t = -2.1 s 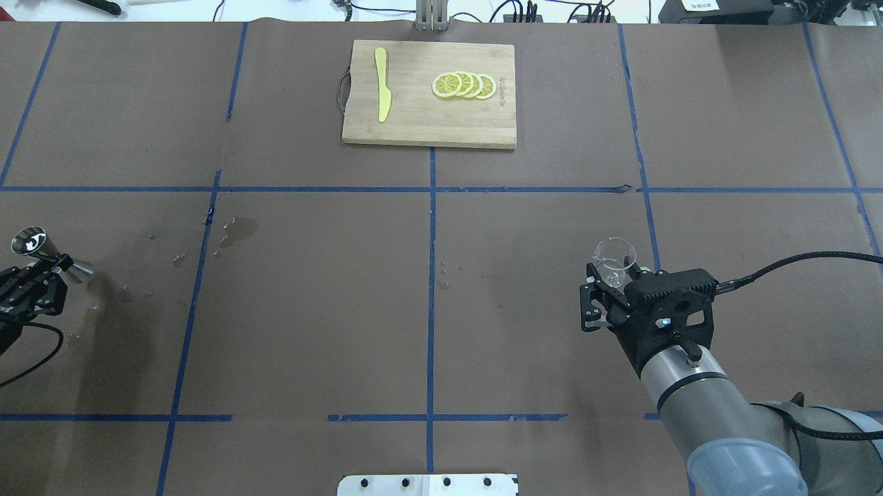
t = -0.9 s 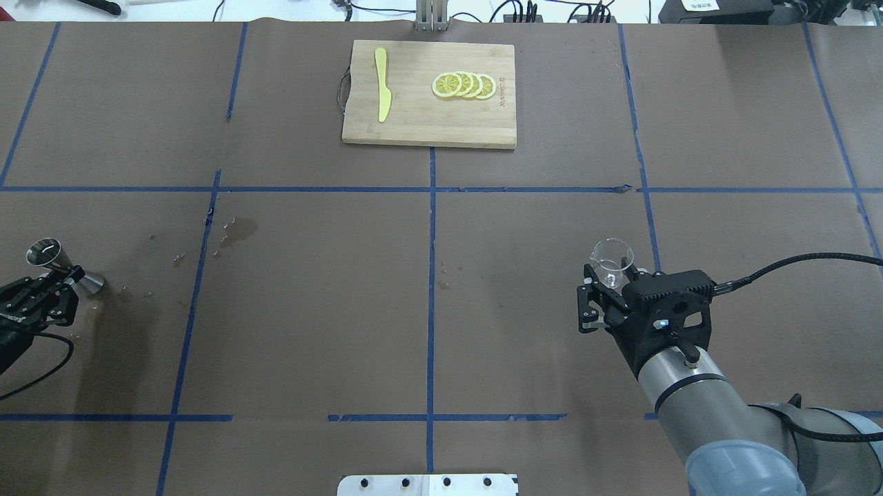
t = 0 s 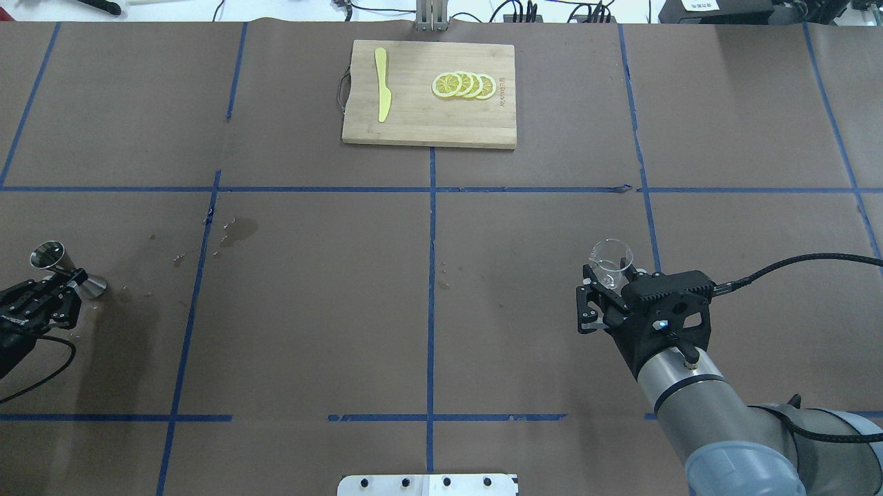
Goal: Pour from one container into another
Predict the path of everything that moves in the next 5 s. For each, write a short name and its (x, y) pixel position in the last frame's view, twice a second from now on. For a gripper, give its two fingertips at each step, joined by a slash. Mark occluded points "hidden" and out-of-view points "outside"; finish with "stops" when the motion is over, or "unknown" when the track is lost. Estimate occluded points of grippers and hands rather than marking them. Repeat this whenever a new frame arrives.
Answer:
small clear glass beaker: (610, 265) (606, 265) (603, 263) (603, 261) (603, 260) (604, 260) (606, 266) (615, 275) (652, 281) (677, 284) (689, 287)
robot's left gripper: (74, 269)/(84, 272) (74, 270)/(88, 273) (67, 270)/(93, 276) (63, 270)/(92, 279) (35, 286)/(78, 303) (18, 320)/(57, 343) outside outside outside outside outside
robot's right gripper: (586, 267)/(619, 261) (580, 266)/(613, 260) (578, 266)/(611, 259) (577, 264)/(611, 258) (577, 263)/(611, 257) (578, 262)/(612, 256) (582, 267)/(614, 262) (585, 275)/(616, 273) (627, 278)/(657, 277) (654, 278)/(681, 279) (665, 282)/(691, 282)

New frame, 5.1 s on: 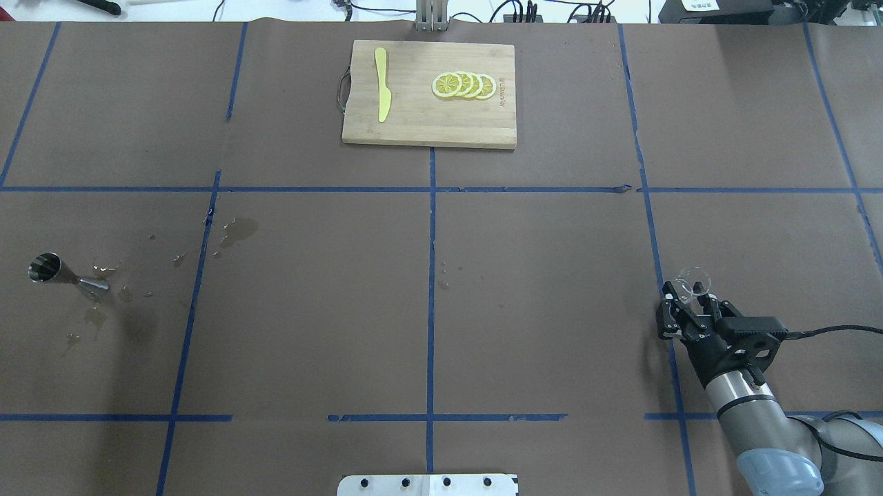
robot's right gripper: (666, 284)/(693, 284) (666, 290)/(693, 289) (667, 290)/(694, 290) (665, 291)/(698, 290) (664, 291)/(700, 291) (667, 304)/(716, 302) (685, 320)/(735, 317) (716, 348)/(768, 340) (748, 356)/(800, 343) (802, 328)/(851, 313) outside

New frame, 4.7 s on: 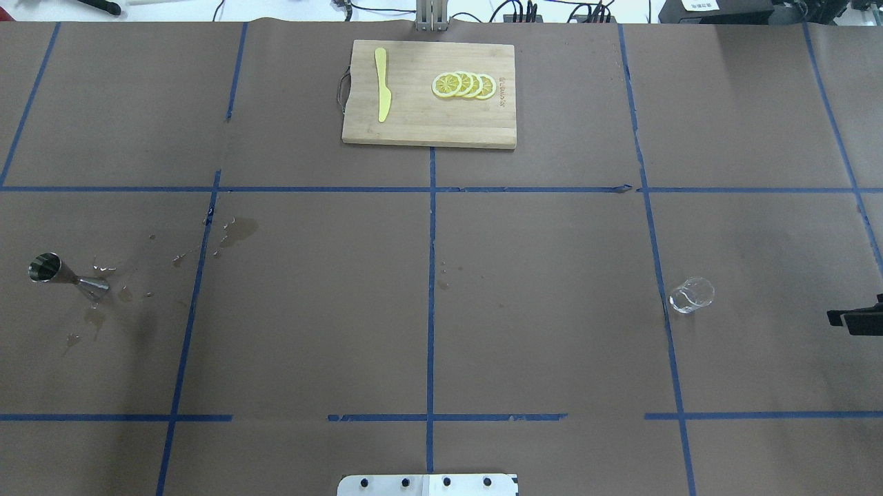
robot's right gripper: (834, 317)/(880, 301) outside outside outside outside outside outside outside outside outside outside

